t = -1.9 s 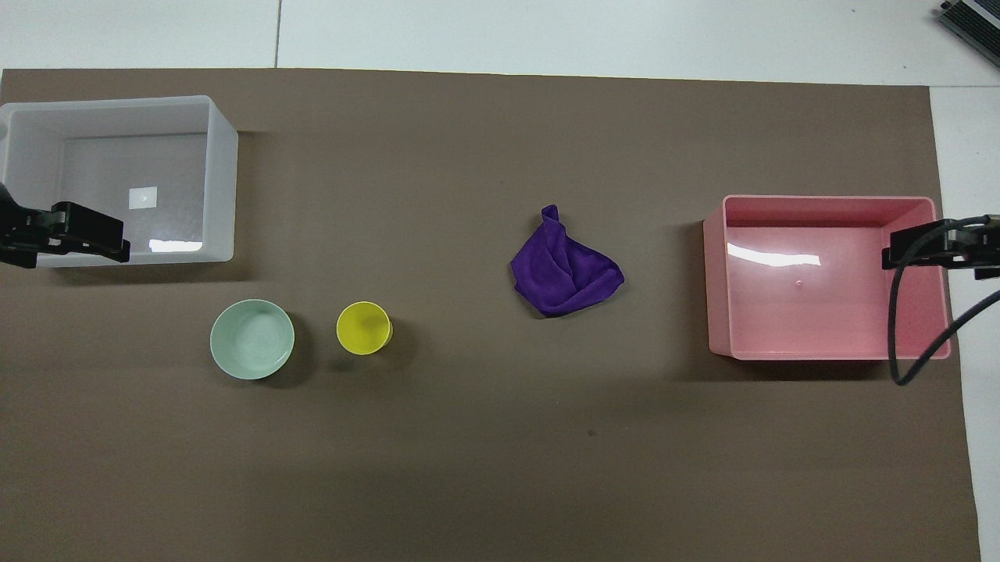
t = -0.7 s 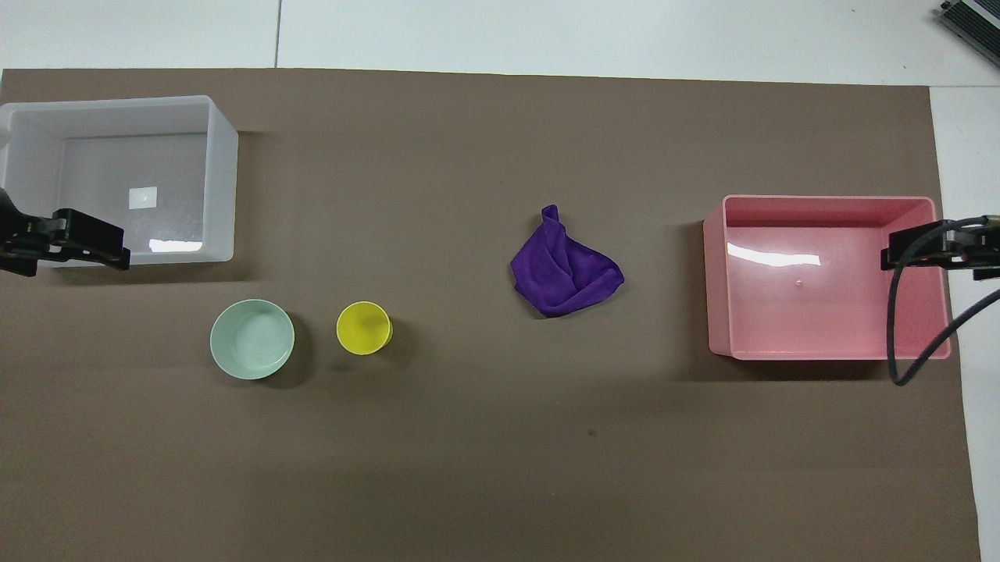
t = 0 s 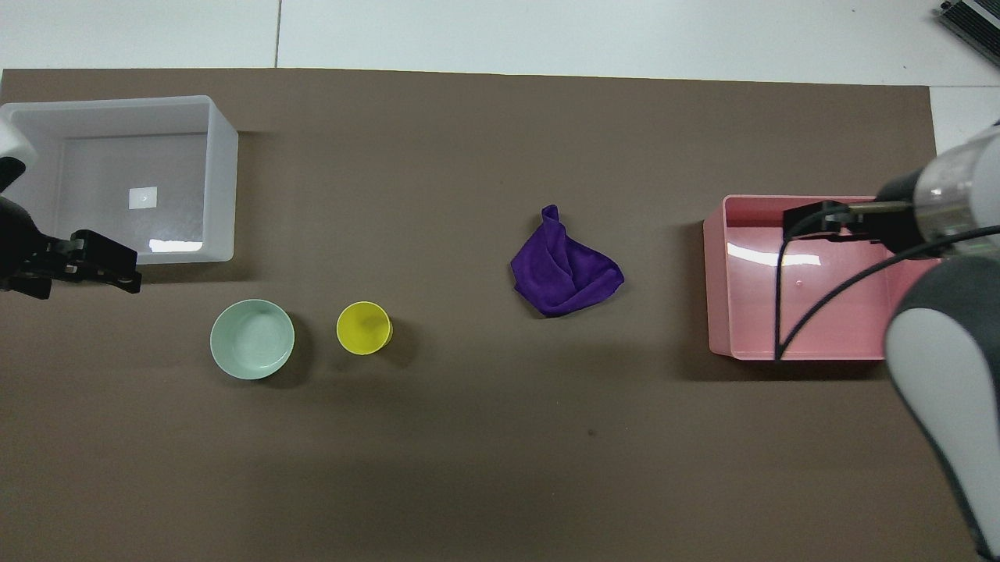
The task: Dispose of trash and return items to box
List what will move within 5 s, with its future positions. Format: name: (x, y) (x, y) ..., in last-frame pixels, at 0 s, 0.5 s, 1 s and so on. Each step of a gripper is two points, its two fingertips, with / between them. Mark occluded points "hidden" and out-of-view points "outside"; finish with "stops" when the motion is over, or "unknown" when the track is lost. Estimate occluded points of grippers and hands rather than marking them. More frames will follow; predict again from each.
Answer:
light green bowl: (252, 339) (252, 339) (252, 339) (253, 340) (238, 343) (135, 278) (91, 185) (108, 179) (128, 186) (137, 191) (137, 189)
purple cloth: (564, 269) (564, 269) (564, 269) (572, 269) (594, 267) (717, 268) (843, 274) (832, 284) (814, 288) stops
robot's left gripper: (132, 282)/(47, 288) (182, 325)/(108, 330) (244, 352)/(185, 358) (238, 356)/(220, 358) (203, 346)/(201, 347) (102, 292)/(100, 293) (54, 198)/(52, 199) (95, 194)/(93, 194) (121, 195)/(97, 203) (116, 173)/(57, 191) (215, 253)/(147, 266)
robot's right gripper: (869, 233)/(788, 231) (652, 220)/(589, 215) (591, 243)/(537, 241) (575, 254)/(555, 254) (592, 251)/(586, 250) (707, 248)/(699, 248) (850, 256)/(842, 257) (815, 277)/(809, 278) (822, 274)/(791, 275) (818, 263)/(757, 262) (883, 261)/(809, 256)

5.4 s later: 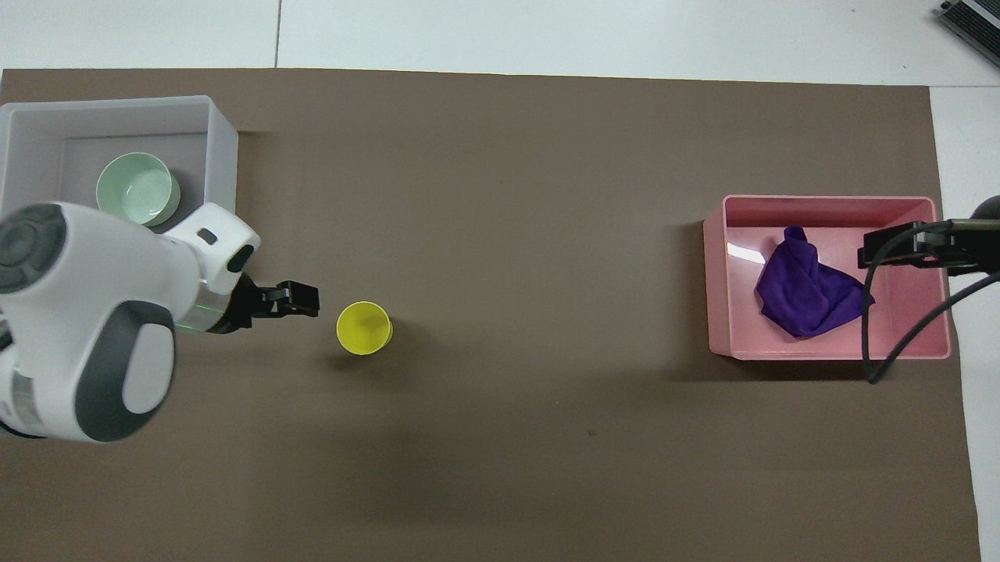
yellow cup: (364, 328) (364, 328) (344, 324) (239, 274) (110, 219) (116, 195) stops
robot's left gripper: (310, 306)/(249, 317) (363, 337)/(320, 345) (342, 329)/(340, 330) (197, 270)/(195, 271) (64, 222)/(62, 223) (96, 205)/(94, 205) (101, 200)/(99, 201) (105, 180)/(64, 195) (96, 194)/(21, 207) (106, 243)/(16, 248) (98, 274)/(7, 281)
robot's right gripper: (948, 265)/(865, 259) (988, 270)/(897, 266) (976, 278)/(888, 276) (976, 281)/(888, 279) (977, 280)/(889, 278) (979, 279)/(890, 277) (995, 281)/(906, 276) (984, 280)/(895, 277) stops

